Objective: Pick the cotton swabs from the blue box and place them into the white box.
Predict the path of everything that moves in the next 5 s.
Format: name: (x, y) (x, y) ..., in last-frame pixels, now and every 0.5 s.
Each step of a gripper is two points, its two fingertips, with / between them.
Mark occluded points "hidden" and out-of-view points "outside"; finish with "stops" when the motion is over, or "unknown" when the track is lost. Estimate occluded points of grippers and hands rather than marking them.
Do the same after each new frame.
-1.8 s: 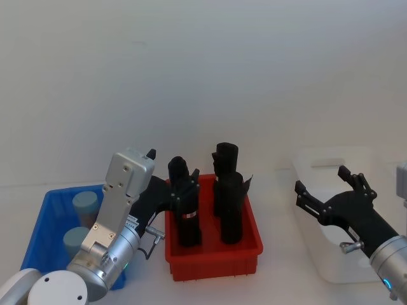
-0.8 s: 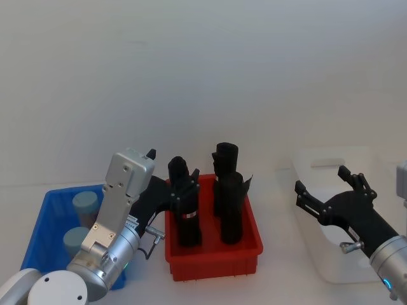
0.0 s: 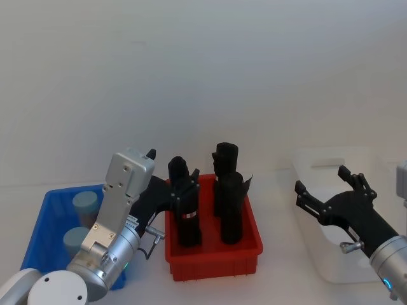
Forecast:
robot's left gripper: (152, 154)/(193, 174) (152, 154)/(193, 174) (152, 154)/(193, 174) (152, 154)/(193, 174) (152, 154)/(193, 174) (149, 154)/(190, 172) (135, 154)/(175, 169) (119, 157)/(159, 170) (102, 167)/(142, 178) (82, 185)/(122, 193) (66, 200)/(105, 204)

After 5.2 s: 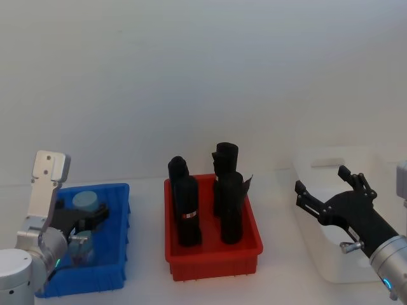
cotton swab jar with light blue lid: (79, 247) (79, 247) (79, 247) (79, 247) (79, 247) (79, 247) (80, 247) (80, 246) (83, 237) (97, 211) (120, 189)
robot's left gripper: (61, 204)/(101, 208) (52, 217)/(91, 218) (49, 225)/(88, 225) (50, 229)/(89, 228) (57, 225)/(96, 225) (60, 228)/(99, 228) (58, 233)/(97, 234) (65, 236)/(91, 237) (66, 224)/(92, 225) (80, 188)/(106, 192) (106, 166)/(132, 174)

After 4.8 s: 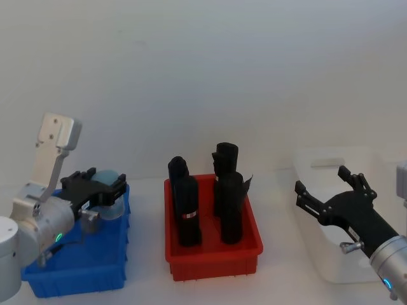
cotton swab jar with light blue lid: (108, 194) (137, 180) (167, 173) (195, 165) (203, 165) (206, 165) stops
robot's left gripper: (95, 174)/(121, 180) (126, 158)/(150, 167) (159, 147)/(182, 156) (184, 140)/(206, 151) (195, 139)/(217, 152) (198, 138)/(219, 152) stops
robot's right gripper: (298, 184)/(339, 170) (298, 184)/(339, 170) (298, 184)/(339, 169) (298, 184)/(339, 170) (298, 184)/(339, 169) (296, 185)/(337, 169) (282, 184)/(320, 164) (270, 183)/(303, 157) (263, 185)/(291, 158) (257, 190)/(281, 162) (251, 189)/(272, 161)

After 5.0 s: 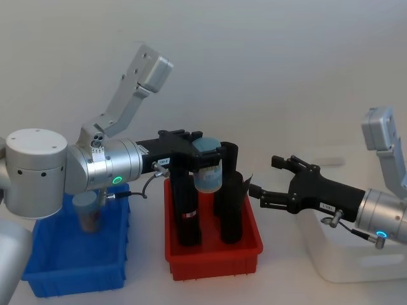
cotton swab jar with light blue lid: (207, 165) (207, 165) (207, 165) (207, 165) (207, 165) (207, 165) (207, 166) (205, 166) (204, 166) (205, 165) (220, 159)
robot's right gripper: (251, 189)/(272, 161) (239, 185)/(260, 157) (225, 181)/(245, 153) (217, 182)/(235, 155) (208, 188)/(225, 160) (202, 188)/(218, 160) (196, 188)/(211, 161) (194, 184)/(203, 166) (194, 183)/(202, 164) (195, 183)/(204, 164) (206, 179)/(215, 161)

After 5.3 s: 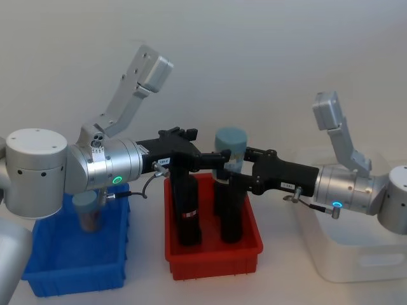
cotton swab jar with light blue lid: (229, 156) (257, 140) (289, 133) (321, 146) (343, 183) (361, 226) (369, 235) (373, 236) (373, 236) (373, 236) hidden
robot's left gripper: (194, 135)/(225, 156) (194, 135)/(225, 156) (194, 135)/(225, 156) (194, 135)/(225, 156) (194, 135)/(225, 156) (194, 135)/(225, 156) (194, 135)/(225, 156) (194, 135)/(225, 156) (194, 135)/(225, 156) (188, 138)/(221, 160) (176, 142)/(211, 165)
robot's right gripper: (219, 171)/(229, 154) (243, 157)/(256, 141) (274, 149)/(290, 134) (306, 158)/(326, 147) (329, 180)/(350, 172) (333, 193)/(361, 184) (331, 194)/(363, 183) (330, 190)/(362, 177) (329, 187)/(361, 174) (318, 189)/(352, 175) (302, 188)/(340, 172)

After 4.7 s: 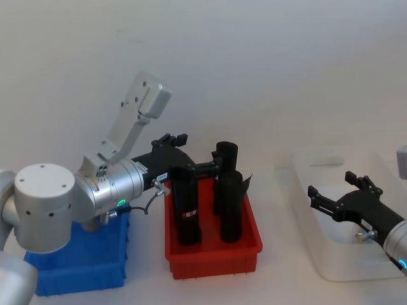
robot's left gripper: (183, 140)/(217, 162) (172, 145)/(208, 167) (159, 151)/(198, 171) (152, 154)/(194, 174) stops
robot's right gripper: (310, 189)/(346, 174) (299, 185)/(339, 170) (298, 184)/(339, 169) (298, 184)/(339, 169) (298, 184)/(339, 169) (298, 184)/(339, 170) (296, 183)/(337, 168) (285, 181)/(322, 162) (268, 189)/(301, 169) (257, 199)/(286, 179) (250, 200)/(277, 180)

